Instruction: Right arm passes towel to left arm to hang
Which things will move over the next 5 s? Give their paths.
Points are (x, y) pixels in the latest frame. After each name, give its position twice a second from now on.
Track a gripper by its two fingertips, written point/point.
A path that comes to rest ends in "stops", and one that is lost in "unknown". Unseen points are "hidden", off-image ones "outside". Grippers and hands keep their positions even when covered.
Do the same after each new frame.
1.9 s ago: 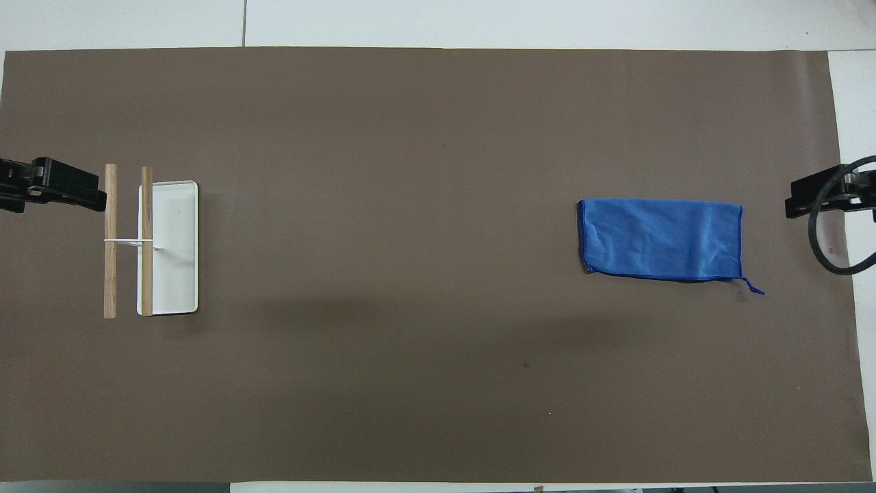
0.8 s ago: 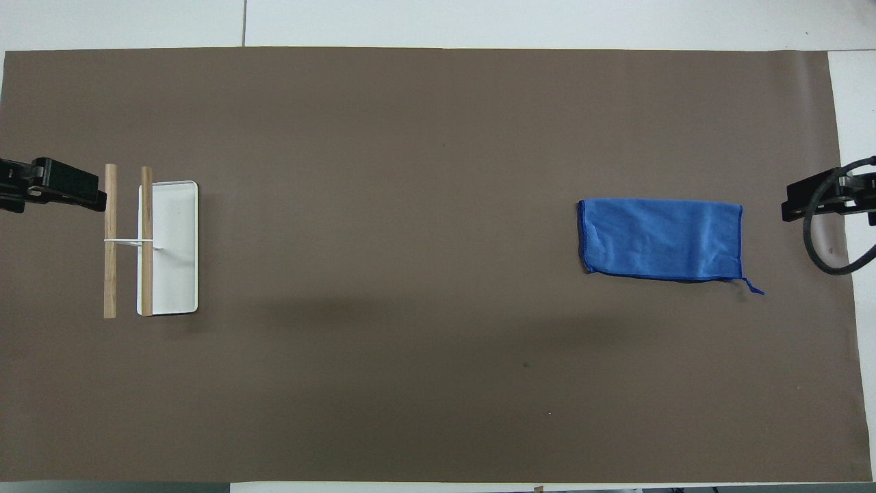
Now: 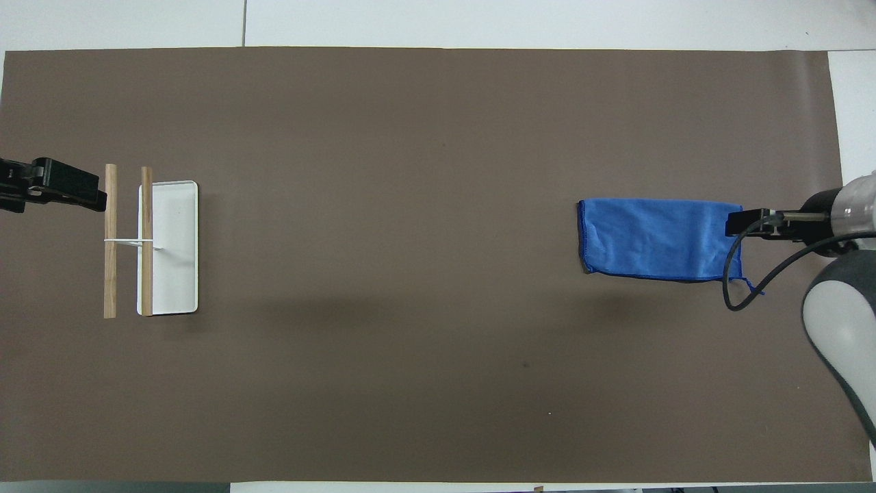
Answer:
blue towel: (661, 240) (661, 240) (661, 240) (658, 238) (646, 233) (641, 219) (584, 188) (466, 157) (384, 134) (370, 133) (359, 134)
robot's left gripper: (97, 202)/(20, 205) (97, 202)/(21, 205) (97, 202)/(21, 205) (97, 202)/(21, 205) (97, 202)/(21, 205) (97, 202)/(20, 205) (97, 202)/(20, 205) (97, 202)/(20, 205) (97, 202)/(20, 205) (92, 209)/(15, 213) (179, 179)/(117, 212)
robot's right gripper: (791, 234)/(728, 229) (726, 242)/(674, 240) (720, 238)/(671, 242) (700, 239)/(667, 242) (676, 233)/(674, 233) (676, 204)/(674, 204) (622, 163)/(621, 163) (473, 131)/(472, 129) (403, 105)/(403, 103) (377, 105)/(378, 103) (360, 115)/(361, 112)

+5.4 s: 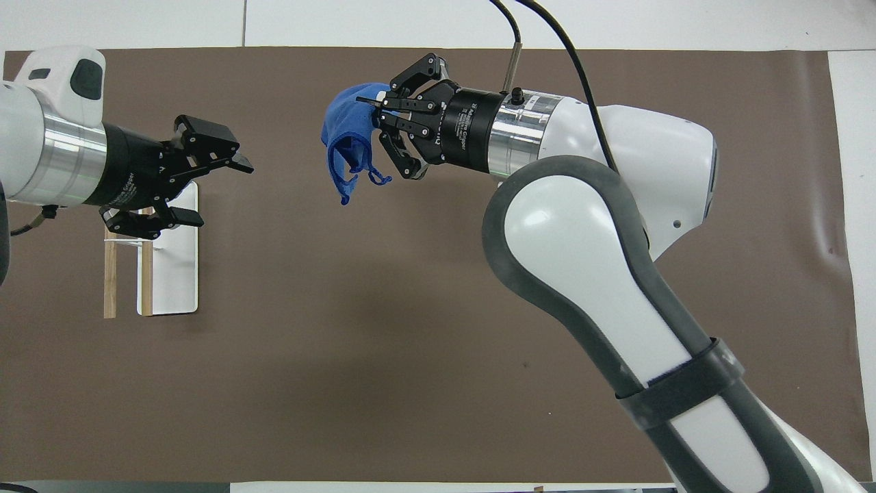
blue towel: (350, 134) (340, 137) (331, 138) (322, 140) (314, 141) (305, 138) (292, 158) (260, 182) (217, 187) (165, 197) (126, 196)
robot's left gripper: (243, 165)/(197, 215) (256, 168)/(232, 233) (266, 144)/(290, 209) (309, 167)/(342, 222) (294, 169)/(306, 185) (267, 160)/(268, 161) (233, 150)/(234, 152) (201, 147)/(202, 149) (162, 153)/(162, 155) (90, 174)/(91, 176) (40, 171)/(41, 172)
robot's right gripper: (358, 108)/(358, 105) (340, 112)/(341, 110) (339, 108)/(340, 105) (319, 120)/(319, 117) (319, 119)/(320, 116) (319, 118)/(320, 116) (316, 132)/(321, 106) (420, 145)/(401, 83) (564, 157)/(519, 127) (694, 184)/(636, 173) (841, 196)/(763, 188)

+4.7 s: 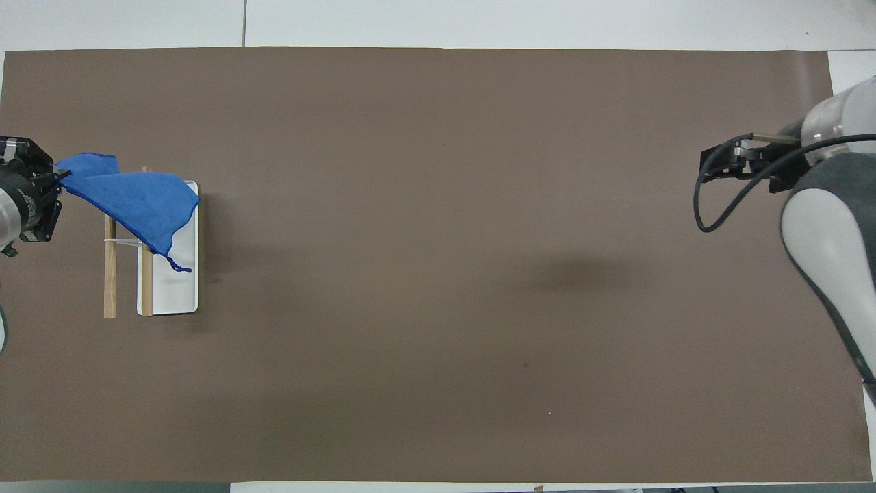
blue towel: (138, 201) (115, 191) (110, 193) (123, 208) (132, 213) (141, 212) stops
robot's left gripper: (61, 174)/(62, 176) (17, 162)/(18, 164) (4, 168)/(4, 170) (23, 207)/(24, 209) (20, 219)/(28, 244) (1, 147)/(16, 215) (100, 113)/(80, 176) (110, 106)/(58, 152) (92, 163)/(19, 184) (77, 231)/(2, 232) (80, 232)/(4, 231)
robot's right gripper: (771, 184)/(705, 175) (862, 202)/(778, 194) outside/(789, 209) (857, 213)/(774, 204) stops

